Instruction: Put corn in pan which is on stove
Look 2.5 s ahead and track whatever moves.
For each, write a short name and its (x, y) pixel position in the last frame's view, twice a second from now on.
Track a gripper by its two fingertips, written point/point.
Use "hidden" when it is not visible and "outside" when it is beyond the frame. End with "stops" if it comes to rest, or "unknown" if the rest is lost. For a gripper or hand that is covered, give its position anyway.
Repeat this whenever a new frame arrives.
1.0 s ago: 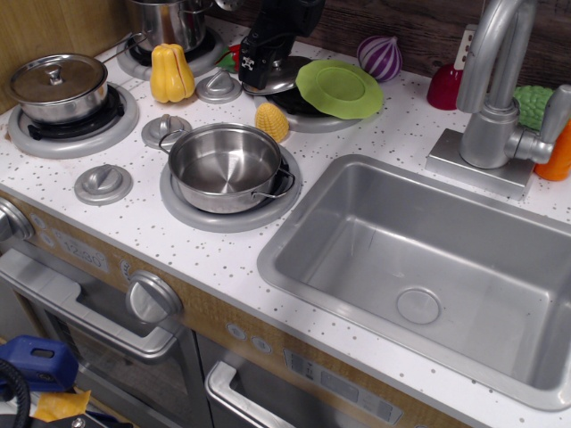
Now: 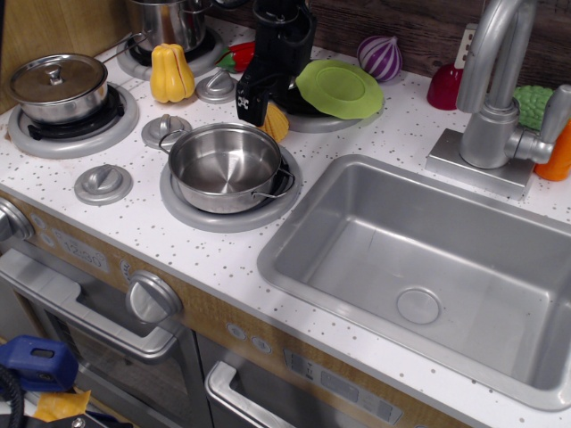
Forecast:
yellow toy corn: (272, 122) (272, 122) (271, 119) (255, 116) (238, 112) (223, 125)
black robot gripper: (252, 124)/(282, 93) (256, 134)/(283, 103) (255, 128)/(271, 111) (240, 123)/(256, 106) (225, 119)/(241, 102) (211, 131)/(227, 114)

